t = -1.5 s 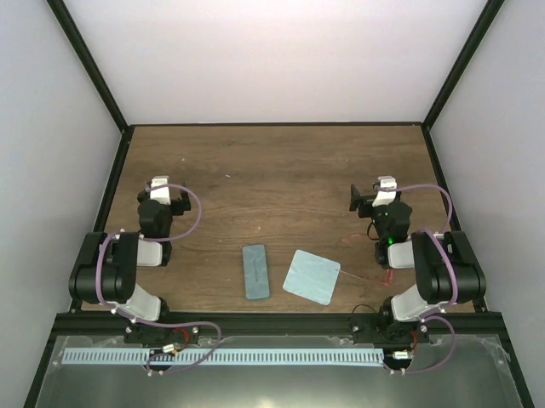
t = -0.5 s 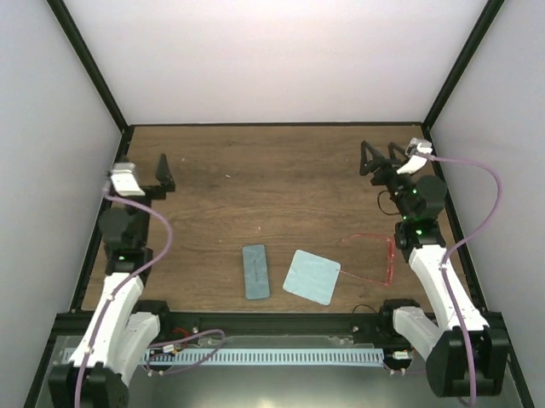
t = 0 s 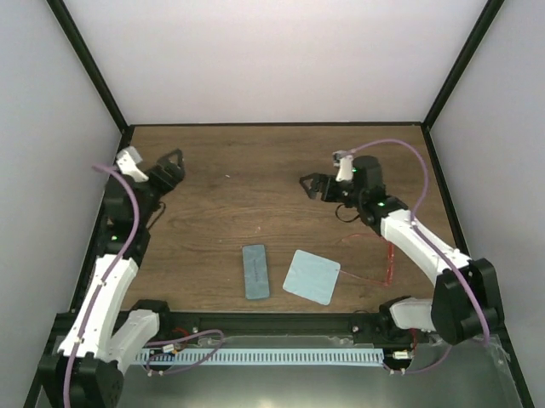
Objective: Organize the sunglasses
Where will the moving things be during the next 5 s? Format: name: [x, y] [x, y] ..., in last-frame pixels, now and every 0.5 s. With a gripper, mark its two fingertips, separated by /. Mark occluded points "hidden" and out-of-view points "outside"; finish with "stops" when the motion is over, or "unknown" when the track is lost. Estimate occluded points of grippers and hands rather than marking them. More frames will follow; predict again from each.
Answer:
robot's left gripper: [159, 164]/[180, 151] [198, 189]/[226, 181] [194, 192]/[223, 183] [194, 194]/[224, 184] [191, 194]/[221, 184] [190, 194]/[219, 183] [191, 195]/[220, 184] [192, 196]/[221, 185] [194, 196]/[223, 186] stops
robot's right gripper: [299, 180]/[323, 182] [319, 190]/[344, 195] [289, 199]/[316, 199] [251, 234]/[278, 224] [239, 242]/[267, 231] [245, 252]/[274, 246] [239, 263]/[268, 256] stops

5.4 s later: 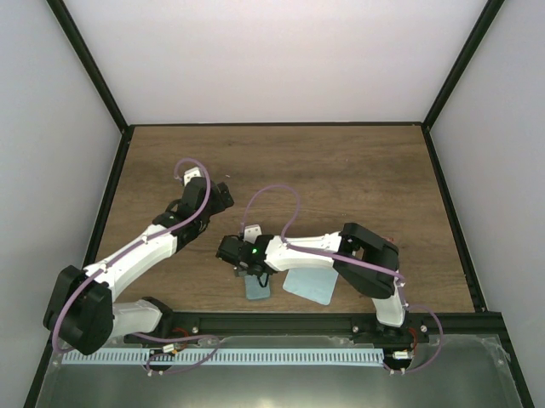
grey glasses case with green lining: [256, 272] [256, 272] [256, 272] [259, 274] [284, 221] [302, 218] [302, 216] [302, 216] [302, 217] [301, 218] [298, 222]
robot's left gripper: [198, 197]/[227, 187] [199, 196]/[229, 187] [200, 196]/[229, 187] [201, 197]/[230, 188] [211, 194]/[239, 186] [253, 207]/[273, 203] [270, 211]/[290, 212] [272, 209]/[294, 212] [269, 210]/[292, 212] [265, 210]/[289, 211] [256, 209]/[281, 210]
robot's right gripper: [241, 262]/[266, 257] [240, 262]/[266, 257] [241, 261]/[264, 256] [243, 260]/[266, 256] [271, 203]/[293, 205] [294, 202]/[311, 205] [294, 199]/[310, 201] [293, 200]/[308, 201] [294, 201]/[309, 202] [293, 202]/[307, 203] [290, 202]/[304, 203]

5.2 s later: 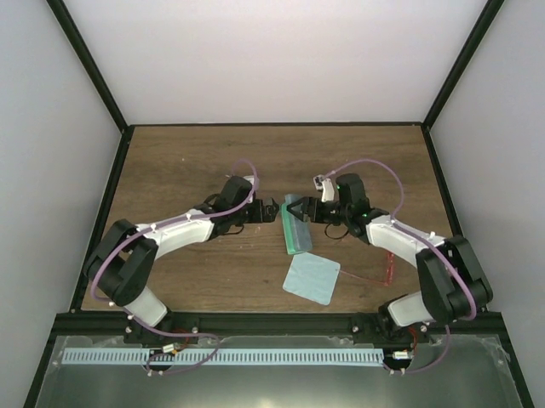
grey glasses case with green lining: [296, 224] [291, 233] [287, 238] [287, 239] [287, 238] [287, 238] [294, 227] [292, 215] [279, 205] stops
robot's left gripper: [252, 207]/[278, 208] [249, 206]/[276, 206] [250, 211]/[277, 212] [252, 211]/[279, 214] [258, 214]/[277, 218] [264, 216]/[275, 219] [272, 217]/[275, 218] [266, 214]/[267, 214] [249, 209]/[251, 209] [240, 211]/[252, 211] [278, 232]/[288, 233]
robot's right gripper: [288, 207]/[302, 209] [279, 216]/[290, 220] [279, 218]/[294, 223] [283, 206]/[302, 210] [300, 197]/[322, 202] [301, 199]/[322, 204] [301, 200]/[322, 205] [302, 200]/[324, 205] [308, 197]/[331, 203] [310, 197]/[332, 203] [316, 200]/[322, 202]

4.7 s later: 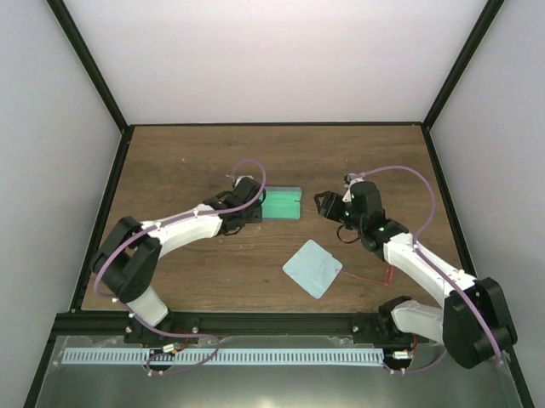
light blue cleaning cloth: [313, 269] [313, 269] [313, 268] [300, 259] [296, 257] [294, 258] [283, 263] stops
robot's left gripper: [246, 208]/[256, 208] [290, 258]/[298, 260] [290, 264]/[298, 265] [274, 249]/[282, 249] [270, 244]/[286, 246] [300, 273]/[314, 277] [274, 277]/[288, 280] [273, 256]/[302, 263] [238, 206]/[265, 201] [233, 209]/[261, 205] [234, 210]/[263, 206]
robot's right gripper: [316, 197]/[330, 201] [318, 205]/[327, 207] [319, 205]/[329, 207] [319, 205]/[330, 208] [316, 210]/[321, 211] [316, 211]/[319, 212] [316, 211]/[320, 212] [313, 208]/[322, 209] [302, 228]/[303, 228] [294, 232]/[294, 232] [300, 246]/[300, 246]

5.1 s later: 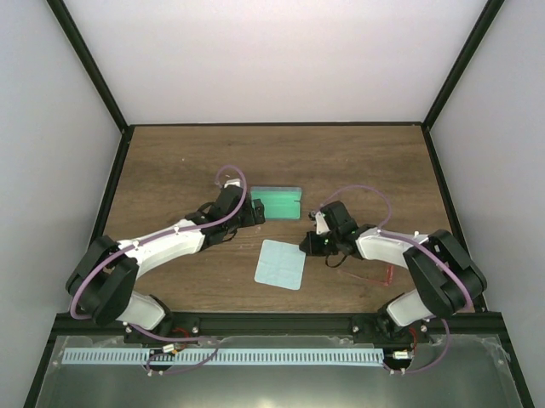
robot's left gripper: [234, 210]/[263, 207] [234, 210]/[263, 208] [234, 206]/[260, 205] [246, 203]/[267, 208] [255, 237]/[266, 243] [256, 240]/[266, 245] [256, 237]/[265, 242] stops
robot's right gripper: [300, 247]/[300, 247] [301, 245]/[301, 245] [301, 228]/[302, 228] [299, 210]/[306, 209] [297, 216]/[305, 215] [295, 218]/[303, 217] [294, 221]/[301, 220] stops

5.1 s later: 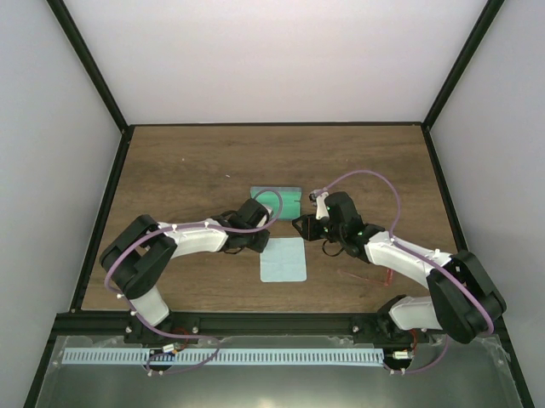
robot's right gripper: [293, 222]/[301, 221] [293, 222]/[301, 221] [292, 224]/[301, 223] [293, 227]/[302, 226] [293, 231]/[302, 229] [295, 234]/[303, 233] stops

